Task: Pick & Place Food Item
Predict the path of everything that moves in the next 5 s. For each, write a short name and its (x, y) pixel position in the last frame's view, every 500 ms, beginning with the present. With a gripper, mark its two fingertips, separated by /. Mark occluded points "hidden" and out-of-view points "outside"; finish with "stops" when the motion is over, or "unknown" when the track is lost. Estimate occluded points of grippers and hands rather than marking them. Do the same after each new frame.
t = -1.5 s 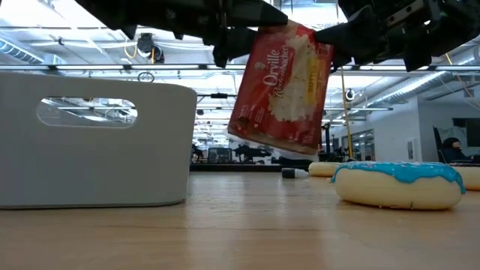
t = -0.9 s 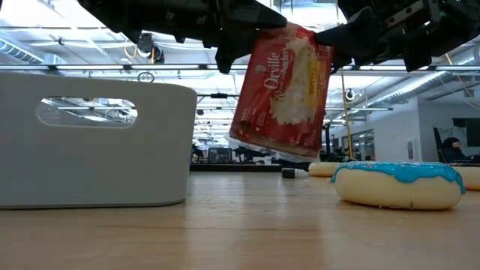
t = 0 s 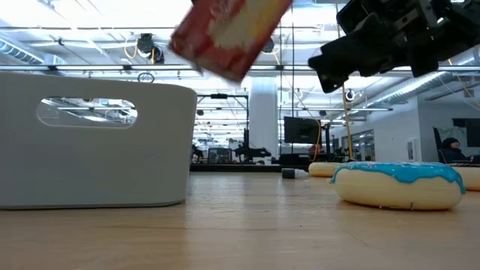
red popcorn bag: (237, 13) (201, 32) (166, 51) (138, 70) (140, 90) (141, 87) (141, 85) hidden hidden hidden hidden
robot's left gripper: outside outside (163, 13)/(163, 13) (162, 13)/(162, 13) (165, 30)/(166, 28) (165, 32)/(167, 25) (164, 34)/(167, 1) outside outside (154, 12)/outside (154, 13)/outside
robot's right gripper: (322, 52)/(309, 63) (321, 51)/(306, 64) (320, 49)/(306, 62) (320, 50)/(306, 62) (320, 50)/(306, 62) (320, 50)/(306, 62) (320, 50)/(306, 63) (320, 50)/(306, 62) (289, 93)/(279, 102) (240, 151)/(234, 153) (209, 140)/(207, 143)

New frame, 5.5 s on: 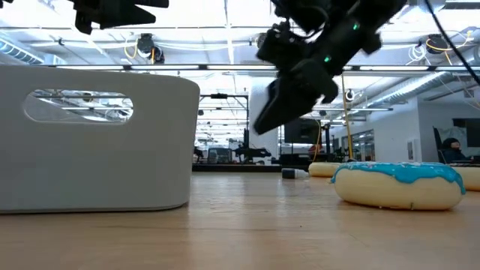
blue marker: hidden hidden hidden hidden hidden hidden (328, 96) (312, 72) (304, 67) (302, 66) (300, 62)
robot's left gripper: (156, 17)/(169, 2) (174, 45)/(185, 33) (188, 56)/(199, 44) (191, 63)/(201, 50) (191, 65)/(202, 53) (192, 65)/(202, 52) (200, 57)/(209, 40) (231, 43)/(239, 24) (290, 51)/(303, 40) (295, 62)/(308, 52) (296, 63)/(305, 56)
robot's right gripper: (265, 131)/(261, 129) (353, 152)/(346, 148) (385, 159)/(376, 156) (399, 171)/(385, 169) (400, 178)/(388, 176) (390, 171)/(384, 170) (330, 86)/(325, 88) (317, 71)/(313, 73) (312, 82)/(308, 84) (311, 78)/(307, 80) (311, 78)/(307, 80)

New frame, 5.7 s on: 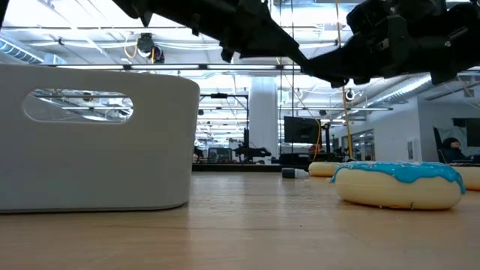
blue marker: (298, 57) (287, 49) (236, 70) hidden hidden hidden hidden hidden hidden hidden hidden
robot's left gripper: (290, 50)/(295, 47) (275, 44)/(280, 41) (231, 67)/(235, 65) (180, 114)/(185, 113) (170, 132)/(175, 131) (167, 141)/(172, 141) (163, 141)/(174, 140) (169, 114)/(183, 109) (183, 93)/(193, 80) stops
robot's right gripper: (308, 71)/(305, 74) (307, 70)/(302, 80) (309, 78)/(303, 88) (306, 74)/(301, 84) (306, 77)/(301, 86) (306, 78)/(301, 87) (306, 78)/(301, 87) (306, 79)/(302, 89) (324, 134)/(321, 136) (309, 153)/(309, 151) (299, 176)/(300, 173)

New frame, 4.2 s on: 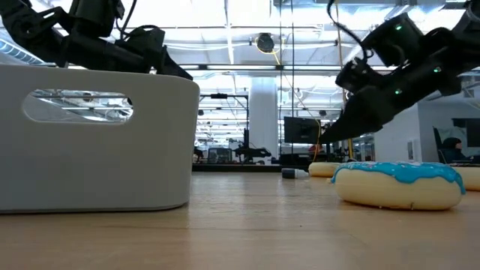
small black-capped bottle: (295, 173) (295, 173) (295, 173) (291, 162) (280, 133) (270, 105) (268, 98) stops
robot's left gripper: (184, 93)/(194, 79) (185, 93)/(194, 78) (185, 93)/(194, 78) (184, 96)/(193, 81) (186, 97)/(195, 74) (196, 95)/(203, 68) (253, 107)/(265, 80) (266, 110)/(278, 83) (270, 102)/(275, 91) stops
robot's right gripper: (321, 139)/(321, 140) (303, 167)/(303, 163) (300, 177)/(300, 174) (301, 177)/(301, 176) (287, 142)/(287, 141) (272, 105)/(271, 104) (270, 101)/(269, 100) (271, 103)/(270, 102) (271, 104)/(270, 102) (270, 101)/(269, 99) (269, 100)/(269, 98)

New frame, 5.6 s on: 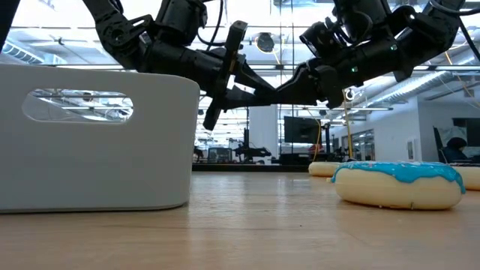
robot's left gripper: (271, 101)/(275, 91) (271, 80)/(274, 71) (230, 77)/(234, 71) (176, 127)/(181, 125) (171, 130)/(177, 128) (170, 133)/(176, 131) (166, 134)/(179, 129) stops
robot's right gripper: (270, 101)/(270, 99) (273, 108)/(273, 107) (283, 110)/(282, 109) (290, 89)/(289, 91) (290, 90)/(288, 91) (290, 90)/(289, 92) (290, 90)/(289, 92) (310, 110)/(303, 110) (353, 159)/(344, 154) (364, 173)/(352, 169) (363, 170)/(351, 168)

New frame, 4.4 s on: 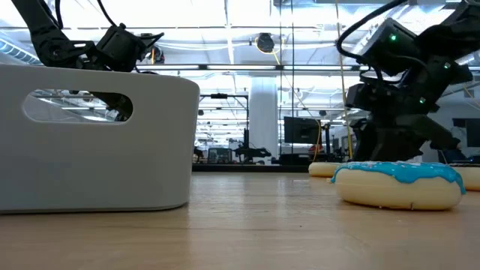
small gray cylinder: hidden hidden hidden hidden (339, 177) (339, 177) (339, 177) (339, 177) (331, 166) (313, 143) (300, 126)
robot's left gripper: (167, 135)/(181, 129) (167, 135)/(181, 129) (167, 135)/(181, 129) (167, 135)/(181, 129) (167, 135)/(181, 129) (167, 135)/(181, 129) (167, 135)/(181, 129) (167, 135)/(181, 129) (171, 135)/(185, 127) (197, 109)/(206, 92) (242, 93)/(251, 68)
robot's right gripper: (364, 173)/(353, 168) (367, 172)/(354, 170) (356, 178)/(346, 176) (348, 180)/(340, 176) (349, 181)/(341, 177) (349, 181)/(341, 177) (349, 181)/(341, 177) (349, 181)/(344, 179) (342, 175)/(339, 174) (307, 134)/(305, 132) (282, 104)/(280, 102)

